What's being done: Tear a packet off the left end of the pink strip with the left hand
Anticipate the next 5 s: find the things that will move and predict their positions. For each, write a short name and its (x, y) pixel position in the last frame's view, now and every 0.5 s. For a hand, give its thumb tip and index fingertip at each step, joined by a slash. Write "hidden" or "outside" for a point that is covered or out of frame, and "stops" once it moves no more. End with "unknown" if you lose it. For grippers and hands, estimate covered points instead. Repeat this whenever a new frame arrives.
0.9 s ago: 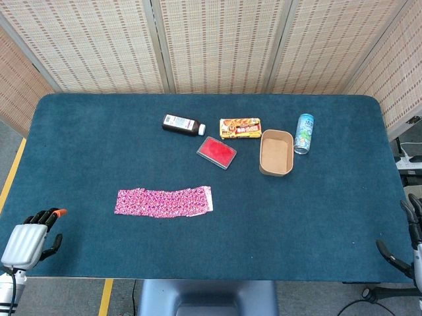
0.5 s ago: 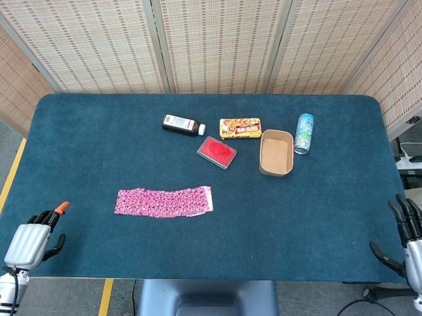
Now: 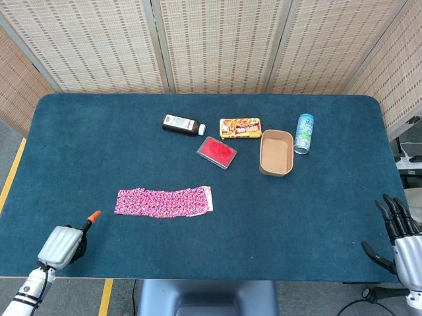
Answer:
pink patterned card: (124, 202) (124, 202) (124, 202) (123, 202) (119, 202) (118, 202) (116, 203) (106, 203) (92, 210) (86, 215) (86, 215)
left robot hand: (85, 237)/(100, 213) (107, 227)/(119, 205) (114, 225)/(126, 204) (111, 227)/(122, 206) (100, 225)/(109, 205) (100, 223)/(109, 203) (101, 225)/(111, 206) (93, 227)/(100, 209) (85, 226)/(89, 209) (104, 224)/(112, 205) (122, 226)/(133, 206)

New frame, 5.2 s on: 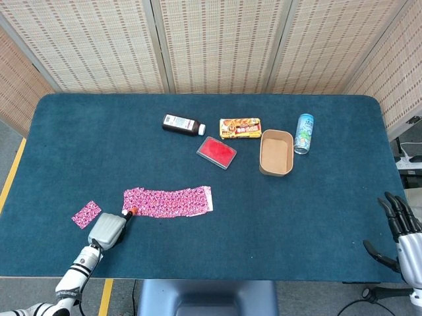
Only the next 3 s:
pink patterned card: (131, 201) (121, 197) (112, 194) (110, 193) (107, 191) (95, 186) (94, 186)
left robot hand: (125, 228)/(136, 209) (115, 223)/(125, 204) (107, 219)/(116, 199) (102, 214)/(109, 195) (101, 214)/(107, 195) (91, 210)/(95, 189) (96, 206)/(102, 181)

